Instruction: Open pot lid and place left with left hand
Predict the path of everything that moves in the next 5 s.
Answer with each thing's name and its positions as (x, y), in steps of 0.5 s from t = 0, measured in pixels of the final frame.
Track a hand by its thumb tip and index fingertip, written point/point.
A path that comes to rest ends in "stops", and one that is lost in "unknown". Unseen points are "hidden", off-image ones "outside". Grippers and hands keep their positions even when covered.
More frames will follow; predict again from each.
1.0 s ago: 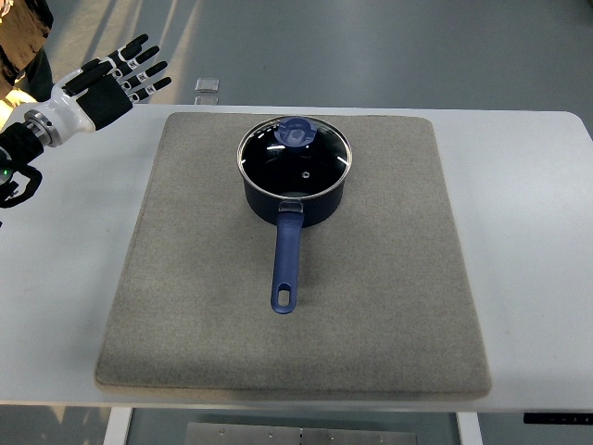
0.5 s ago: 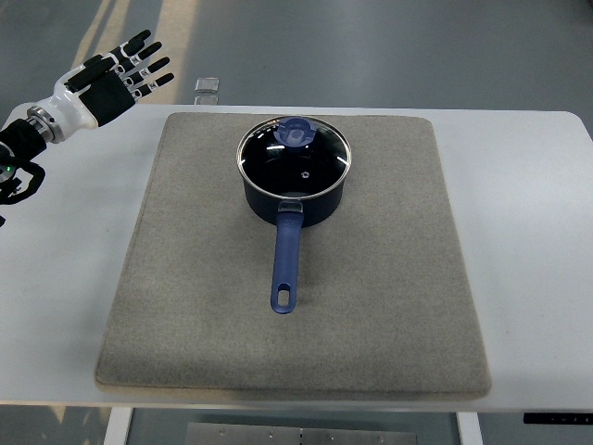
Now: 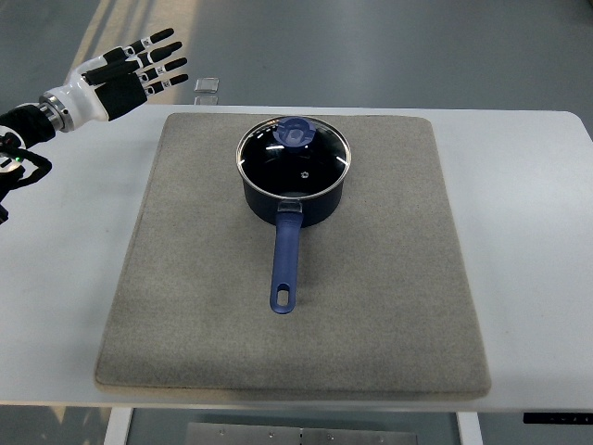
glass pot lid with blue knob: (295, 157) (295, 157) (295, 157) (295, 157) (295, 157) (295, 157) (295, 157) (295, 157) (295, 157) (292, 157) (262, 151)
black and white robot hand: (170, 51)/(172, 31) (179, 66)/(178, 16) (209, 113)/(234, 44) (228, 126)/(270, 58) (252, 136)/(311, 84) (262, 145)/(325, 104) (264, 153)/(324, 119) (271, 157)/(322, 130) (276, 153)/(321, 130) (277, 152)/(317, 128) (250, 146)/(285, 122)

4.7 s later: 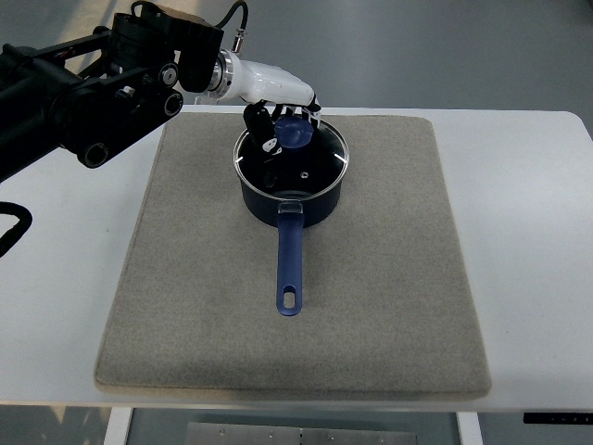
glass pot lid with blue knob: (291, 158) (246, 148) (201, 137) (179, 147) (178, 165) (184, 175) stops
black and white robot hand: (278, 152)/(316, 127) (235, 143)/(267, 120) (192, 134)/(218, 112) (170, 145)/(193, 123) (168, 164)/(192, 140) (187, 163)/(208, 120) (194, 113)/(197, 52) (159, 57)/(151, 17) (124, 50)/(132, 31) (127, 55)/(136, 40) (132, 62)/(141, 46)

